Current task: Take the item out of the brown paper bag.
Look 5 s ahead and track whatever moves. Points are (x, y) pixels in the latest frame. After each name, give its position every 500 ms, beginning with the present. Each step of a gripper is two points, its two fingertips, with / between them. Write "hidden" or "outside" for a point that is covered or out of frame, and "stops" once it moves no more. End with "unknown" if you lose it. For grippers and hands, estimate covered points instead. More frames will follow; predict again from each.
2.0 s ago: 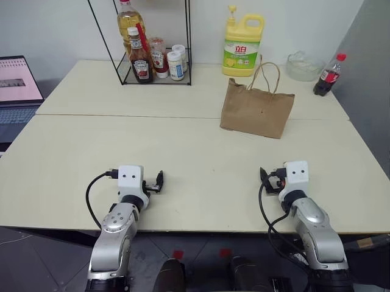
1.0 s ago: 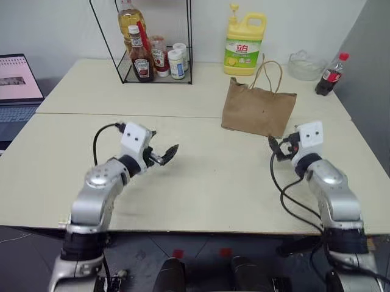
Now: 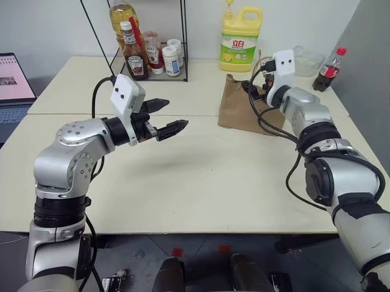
brown paper bag: (253, 106) (253, 106) (251, 106) (235, 105) (201, 108) (166, 110) (158, 138) (172, 119) (177, 116) (175, 120) (173, 123)
left gripper: (189, 122)/(170, 102) (187, 123)/(168, 104) (186, 122)/(167, 103) (180, 128)/(160, 113) (176, 149)/(154, 136) (169, 160)/(145, 149) (165, 167)/(140, 157) (169, 161)/(146, 150) (170, 159)/(147, 148) (173, 158)/(149, 148) (174, 158)/(151, 147)
right gripper: (242, 83)/(270, 71) (247, 74)/(262, 68) (251, 69)/(255, 67) (233, 61)/(236, 59) (192, 60)/(194, 57) (149, 58)/(150, 56) (145, 94)/(146, 92) (152, 73)/(153, 71) (154, 79)/(155, 77) (159, 92)/(160, 90) (163, 106)/(168, 98)

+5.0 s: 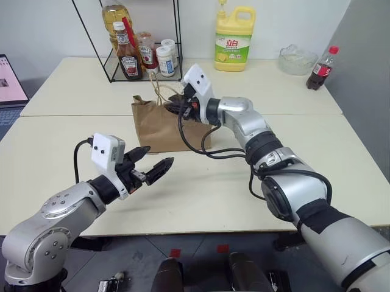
brown paper bag: (173, 123) (175, 123) (179, 123) (176, 137) (174, 151) (175, 165) (176, 165) (177, 166) (177, 166) (177, 162) (178, 157)
left gripper: (174, 158)/(151, 147) (161, 140)/(138, 126) (145, 83)/(120, 66) (150, 119)/(135, 97) (156, 154)/(151, 128) (164, 183)/(166, 155) (166, 199)/(174, 169) (167, 215)/(181, 183) (177, 206)/(182, 198) (186, 167)/(186, 164) (186, 155)/(186, 152)
right gripper: (163, 106)/(168, 98) (196, 112)/(210, 91) (214, 144)/(232, 127) (223, 139)/(242, 123) (232, 133)/(252, 120) (232, 143)/(250, 129) (228, 175)/(238, 153) (224, 207)/(226, 177) (221, 217)/(221, 185) (215, 220)/(213, 187) (199, 215)/(194, 187)

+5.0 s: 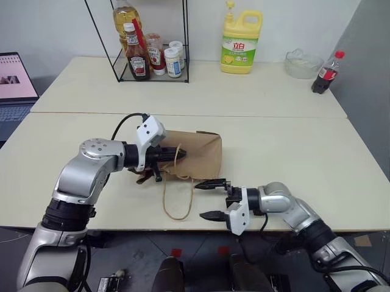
brown paper bag: (178, 157) (179, 158) (180, 155) (182, 145) (182, 141) stops
left gripper: (186, 155)/(186, 152) (186, 155)/(187, 152) (186, 150)/(186, 147) (180, 118)/(180, 116) (177, 100)/(177, 98) (173, 85)/(173, 82) (177, 86)/(177, 84) (177, 90)/(177, 88) stops
right gripper: (199, 215)/(194, 187) (179, 212)/(174, 190) (181, 202)/(181, 200) (182, 200)/(182, 198) (184, 199)/(184, 197) (185, 198)/(185, 196) (204, 207)/(199, 184) (219, 195)/(221, 161) (143, 161)/(155, 137) (151, 155)/(167, 137) (175, 156)/(173, 141)

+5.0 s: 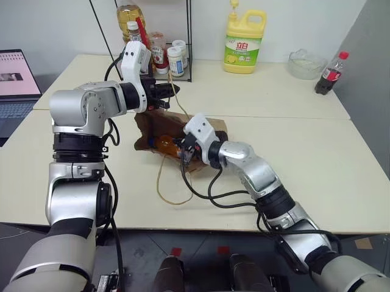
brown paper bag: (180, 139) (182, 139) (186, 140) (188, 138) (189, 136) (190, 136) (190, 136) (191, 138) (190, 138) (190, 138) (189, 134)
orange soda bottle: (178, 147) (180, 145) (182, 141) (183, 137) (184, 134) (186, 131) (187, 129) (252, 95) (283, 132) (282, 142) (280, 143)
left gripper: (180, 90)/(180, 88) (182, 90)/(182, 88) (182, 91)/(182, 89) (182, 93)/(182, 90) (181, 93)/(181, 91) (180, 93)/(180, 91) (179, 94)/(179, 91) (178, 97)/(178, 95) (178, 99)/(178, 96) (177, 99)/(177, 96) (170, 95)/(166, 91)
right gripper: (175, 156)/(173, 141) (182, 157)/(185, 135) (183, 152)/(188, 129) (185, 149)/(189, 125) (186, 147)/(190, 120) (190, 147)/(194, 116) (195, 147)/(199, 113) (248, 114)/(268, 87) (279, 144)/(293, 127) (276, 146)/(293, 130) (270, 134)/(293, 118)

